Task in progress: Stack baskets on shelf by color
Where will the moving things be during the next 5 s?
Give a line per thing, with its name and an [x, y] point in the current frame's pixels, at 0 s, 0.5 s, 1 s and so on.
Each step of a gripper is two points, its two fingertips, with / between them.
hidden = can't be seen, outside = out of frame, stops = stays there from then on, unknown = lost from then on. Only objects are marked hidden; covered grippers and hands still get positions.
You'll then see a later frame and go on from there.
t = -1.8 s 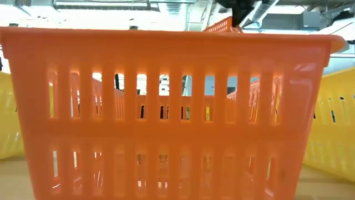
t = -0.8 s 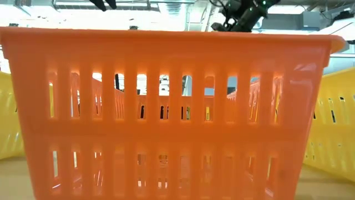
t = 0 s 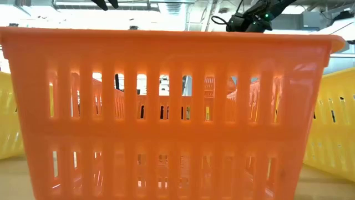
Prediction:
orange plastic basket: [222, 85] [223, 87] [224, 90] [225, 93] [227, 100] stops
robot's left gripper: [108, 11]/[117, 9] [108, 11]/[117, 9] [110, 10]/[119, 8] [110, 10]/[120, 7] [110, 10]/[120, 7] [110, 11]/[119, 8] [107, 19]/[118, 15] [106, 44]/[117, 44] [101, 44]/[111, 45] [141, 18]/[139, 5] [143, 62]/[140, 53]
robot's right gripper: [223, 76]/[223, 76] [228, 79]/[228, 79] [230, 80]/[230, 80] [226, 78]/[229, 80] [223, 76]/[226, 77] [215, 41]/[217, 44] outside outside outside outside outside

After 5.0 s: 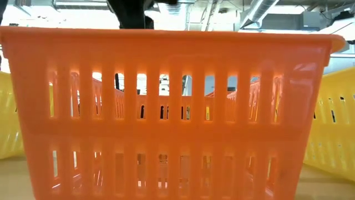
orange plastic basket: [168, 116] [168, 116] [168, 116] [168, 116] [165, 116] [163, 99] [191, 12] [188, 18] [185, 24] [182, 29] [176, 35]
robot's left gripper: [143, 62]/[140, 53] [142, 75]/[134, 60] [145, 79]/[134, 66] [159, 85]/[150, 72] [153, 124]/[144, 116] [173, 109]/[173, 109] [183, 25]/[183, 25] [171, 37]/[171, 37] [164, 27]/[164, 27] [164, 23]/[164, 23] [160, 30]/[160, 30]
robot's right gripper: outside outside outside/[235, 0] outside outside outside [242, 1]/[241, 3] [249, 6]/[249, 7] outside [277, 0]/[277, 1] [237, 31]/[238, 31]

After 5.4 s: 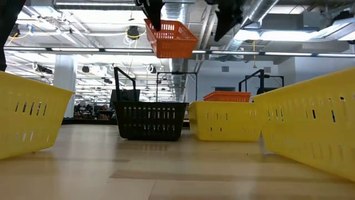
orange plastic basket: [171, 39] [179, 35] [191, 28] [196, 25] [199, 25] [198, 24] [203, 28] [214, 35] [220, 46] [223, 61] [230, 70]
robot's left gripper: [158, 31]/[158, 31] [163, 28]/[163, 28] [179, 22]/[179, 22] [180, 20]/[180, 20] [181, 20]/[181, 20] [186, 1]/[189, 0] outside outside [121, 2]/[127, 3] stops
robot's right gripper: [214, 41]/[214, 41] outside [215, 1]/[219, 3] [210, 25]/[214, 24] [208, 34]/[209, 34] [208, 35]/[208, 35] [220, 43]/[220, 43] [221, 41]/[221, 41] [219, 55]/[219, 55] [225, 72]/[225, 72] [233, 78]/[233, 78]

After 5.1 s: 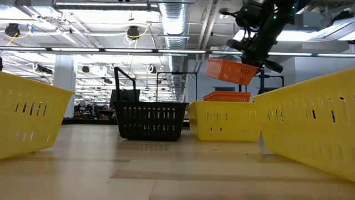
orange plastic basket: [232, 72] [228, 75] [225, 78] [227, 79] [228, 80] [226, 84] [225, 85] [220, 84] [223, 90] [226, 97] [226, 97]
robot's right gripper: [236, 81]/[236, 81] [237, 81]/[237, 81] [233, 83]/[233, 83] [231, 88]/[231, 88] [236, 86]/[236, 86] [234, 92]/[234, 92] [231, 91]/[234, 92] [222, 78]/[227, 80] [224, 73]/[229, 75] [217, 68]/[222, 71] [202, 56]/[202, 56]

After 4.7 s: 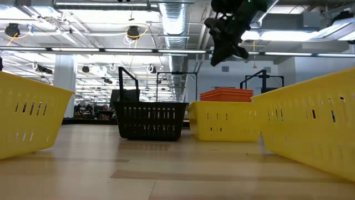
robot's left gripper: [122, 3]/[129, 2] [122, 3]/[129, 2] [122, 3]/[129, 2] [122, 3]/[129, 2] [122, 3]/[129, 2] [122, 4]/[129, 2] [122, 4]/[129, 2] [121, 4]/[128, 3] [103, 24]/[108, 23] [86, 51]/[94, 47] [79, 80]/[87, 73]
robot's right gripper: [209, 63]/[211, 65] [196, 66]/[197, 66] [184, 80]/[184, 80] [192, 91]/[192, 91] [196, 93]/[196, 93] [199, 99]/[199, 99] [202, 99]/[202, 99] [198, 66]/[198, 66] [234, 2]/[234, 2] outside outside

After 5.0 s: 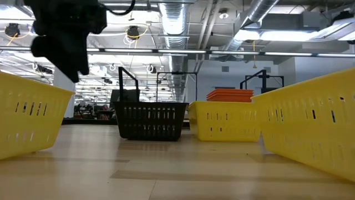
yellow plastic basket: [27, 114] [27, 114] [27, 114] [27, 114] [29, 112] [68, 67] [133, 2] [169, 18] [185, 64] [188, 88] [187, 95]
robot's left gripper: [79, 80]/[87, 73] [62, 78]/[54, 63] [42, 73]/[15, 55] [36, 95]/[4, 79] [10, 120]/outside [49, 73]/[48, 73] outside [169, 20]/[169, 20] [185, 71]/[185, 71] [183, 84]/[183, 84] [183, 89]/[183, 89]

